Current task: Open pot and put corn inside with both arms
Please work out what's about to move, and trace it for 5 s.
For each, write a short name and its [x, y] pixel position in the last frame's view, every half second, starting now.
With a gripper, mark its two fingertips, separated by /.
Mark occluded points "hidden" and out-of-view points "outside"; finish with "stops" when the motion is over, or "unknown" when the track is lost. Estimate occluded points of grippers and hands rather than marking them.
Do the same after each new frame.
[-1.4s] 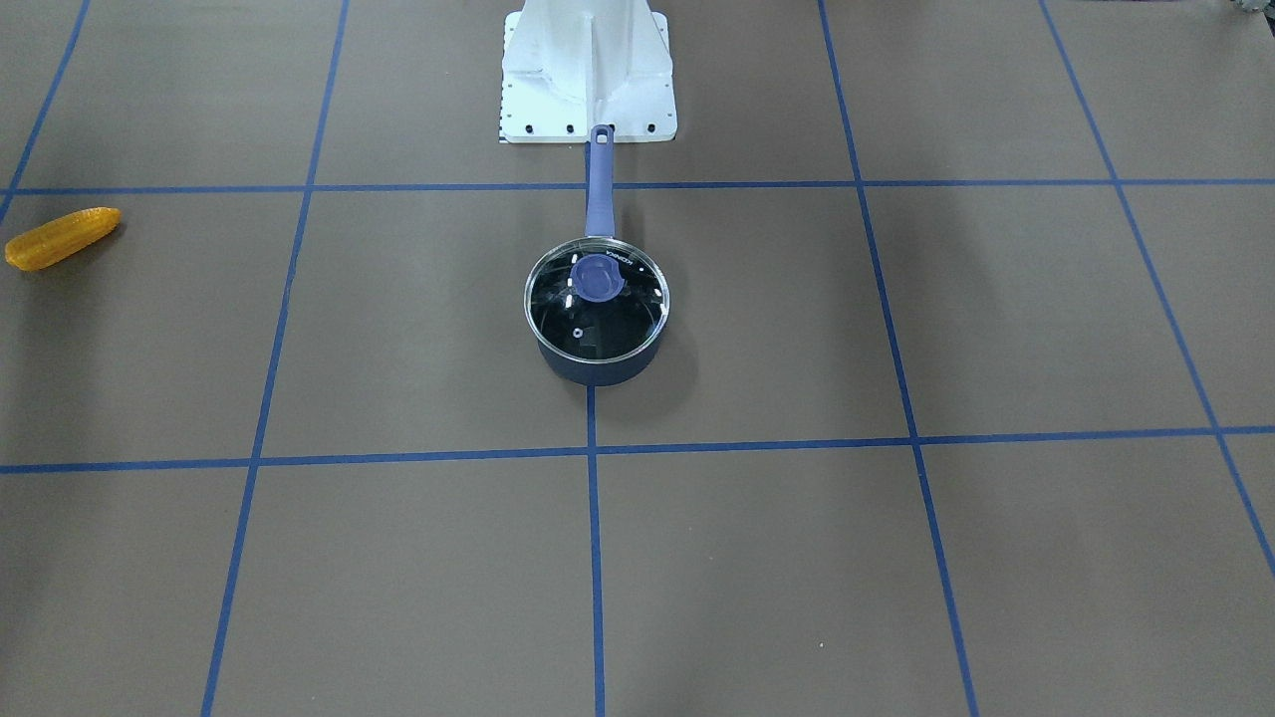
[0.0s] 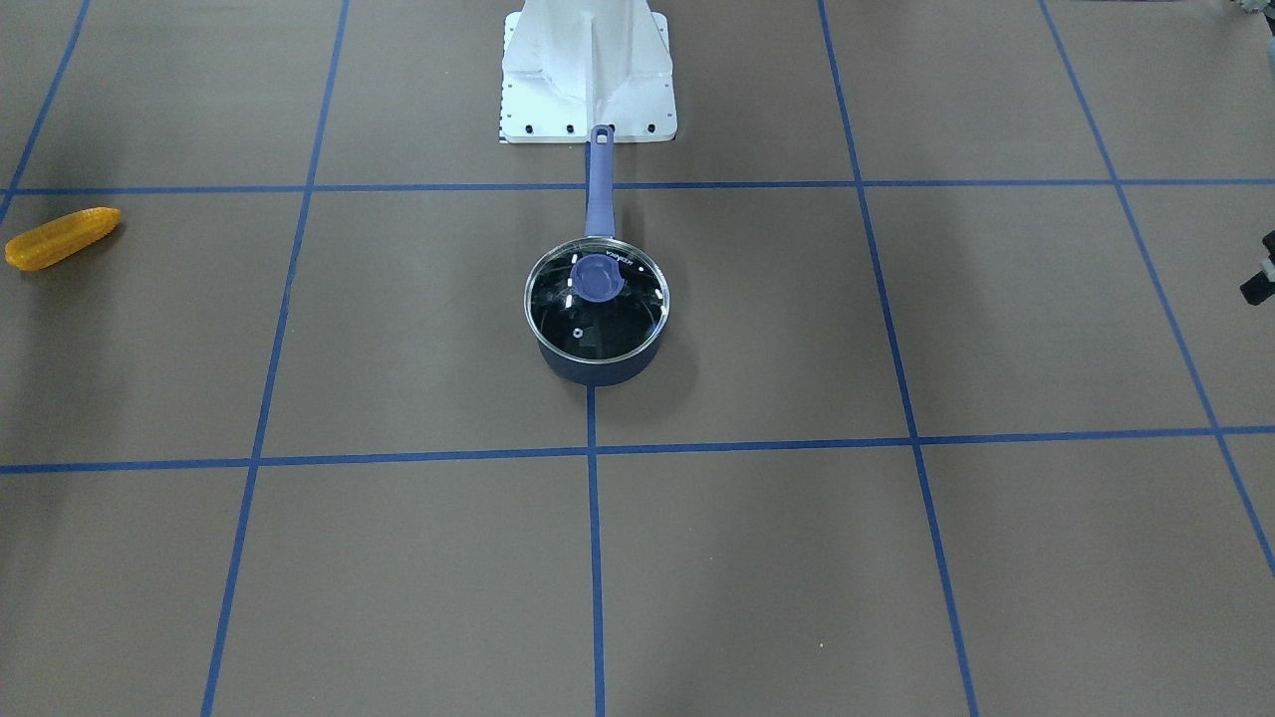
robot's left gripper: outside/[1260, 297] [1147, 327]/[1068, 310] [950, 293]/[864, 286] [809, 294]/[723, 291] [729, 297]/[643, 296] [676, 299]/[592, 297] stops
robot's right gripper: outside outside outside [13, 262]/outside [25, 250]/outside [27, 253]/outside [43, 258]/outside [57, 264]/[2, 250] [59, 268]/[17, 257] [67, 271]/[24, 261] [69, 276]/[30, 267]

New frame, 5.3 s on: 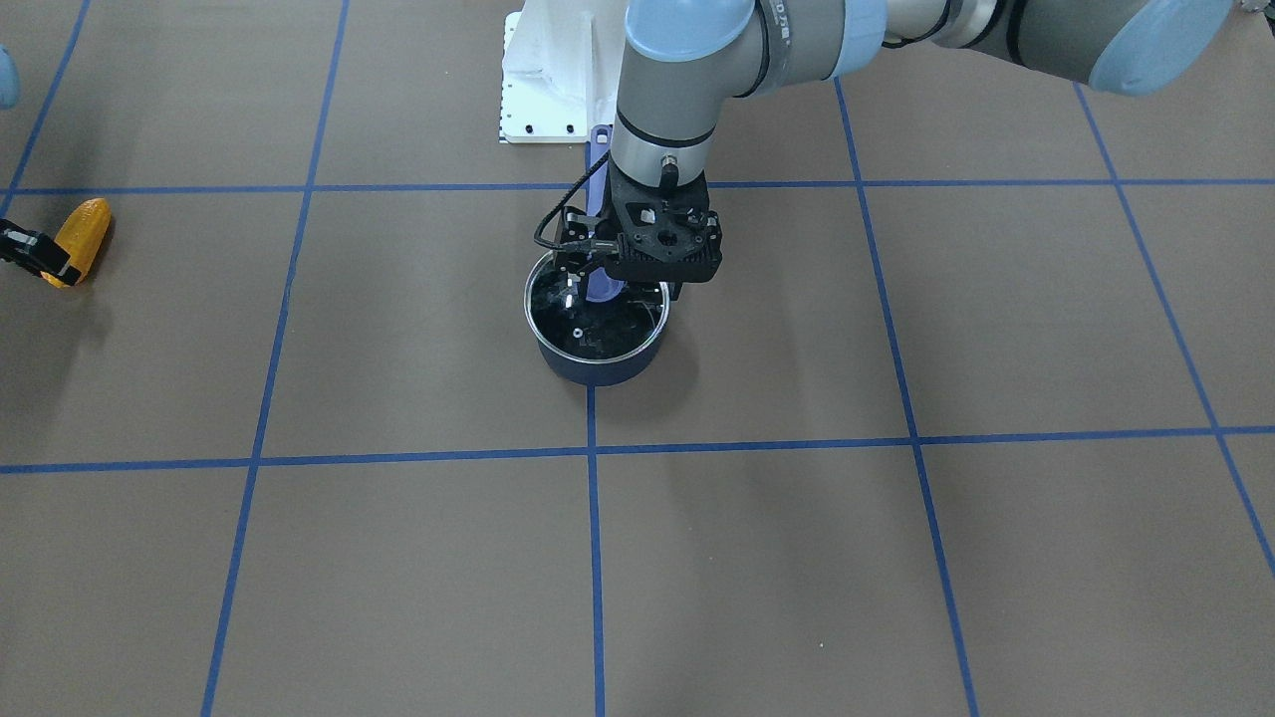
yellow corn cob: [78, 241] [88, 245] [97, 250] [92, 262] [88, 274] [83, 286] [76, 297] [87, 305] [98, 312] [147, 314] [265, 307]
glass lid with blue knob: [596, 297] [596, 297] [596, 297] [596, 297] [596, 297] [596, 297] [597, 296] [631, 291] [664, 286] [722, 286] [826, 296]
robot's left gripper: [670, 297]/[587, 295] [671, 297]/[588, 296] [672, 298]/[589, 296] [667, 300]/[585, 298] [656, 307]/[577, 306] [638, 293]/[562, 292] [635, 291]/[565, 291] [626, 294]/[578, 294] [637, 282]/[588, 278] [747, 278]/[698, 269] [853, 293]/[805, 281]
robot's right gripper: [69, 280]/[37, 271] [78, 283]/[52, 276] [82, 283]/[56, 276] [71, 292]/[49, 285] [61, 310]/[40, 303] [47, 328]/[26, 319] [44, 334]/[23, 325] [44, 336]/[23, 327] [45, 360]/[23, 349] [99, 359]/[75, 345] [229, 357]/[204, 339]

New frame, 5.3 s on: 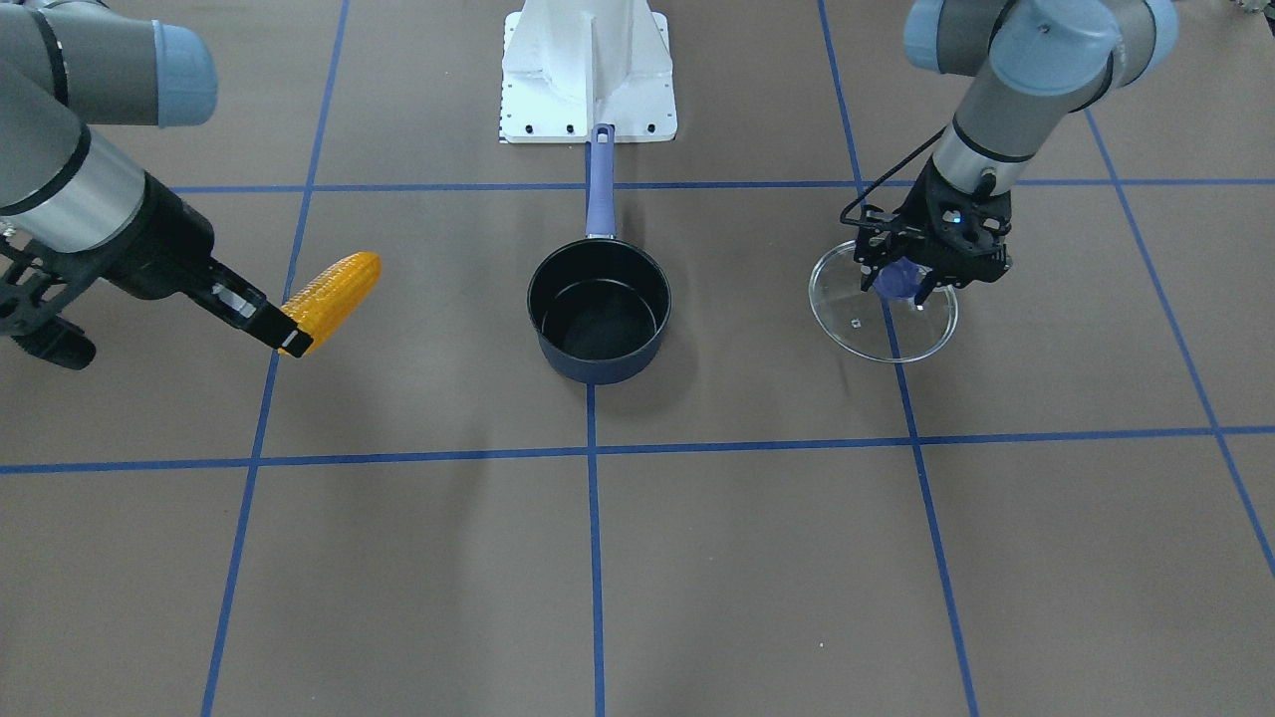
yellow corn cob: [329, 303] [443, 288] [492, 283] [535, 280] [556, 289] [569, 304] [583, 318] [615, 319] [626, 319] stops
glass lid with blue knob: [883, 301] [960, 327] [990, 323] [1016, 316] [1025, 310] [1028, 304] [1031, 298] [1029, 305] [1025, 316] stops
robot's left gripper: [910, 300]/[863, 288] [992, 326]/[947, 312] [1036, 334]/[994, 319] [1053, 321]/[1011, 307] [1058, 314]/[1017, 300] [1063, 303]/[1022, 289] [1065, 299]/[1024, 285] [1062, 308]/[1021, 294] [1058, 321]/[1017, 308] stops
robot's right gripper: [306, 350]/[280, 333] [429, 332]/[403, 315] [501, 322]/[473, 306] [530, 320]/[503, 304] [557, 308]/[532, 293] [568, 307]/[542, 292] [586, 309]/[532, 281] [578, 323]/[516, 292] stops

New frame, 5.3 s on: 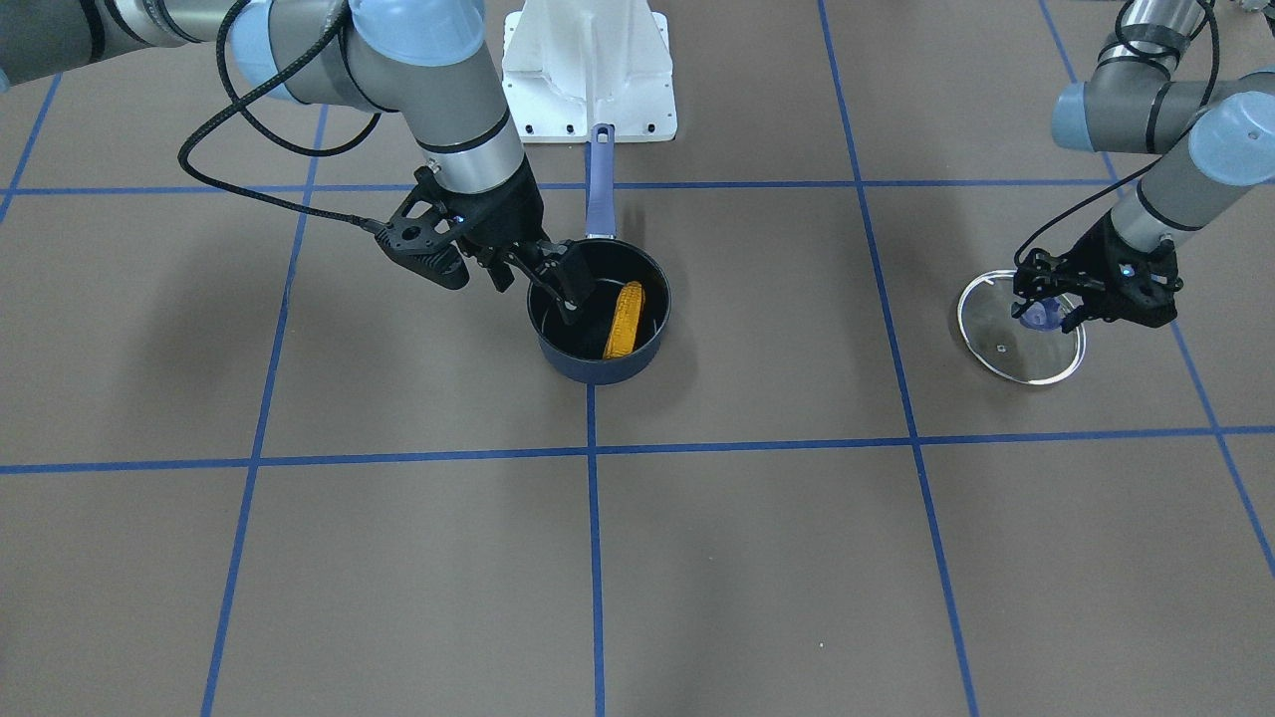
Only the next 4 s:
robot's left gripper: [1060, 328]/[1015, 314] [1064, 329]/[1009, 311] [1101, 328]/[1041, 306] [1212, 322]/[1142, 295] outside/[1216, 288] outside/[1252, 285] outside outside outside
robot's right gripper: [572, 322]/[508, 292] [540, 341]/[477, 314] [363, 409]/[291, 387] [191, 450]/[109, 438] [5, 440]/outside outside outside stops

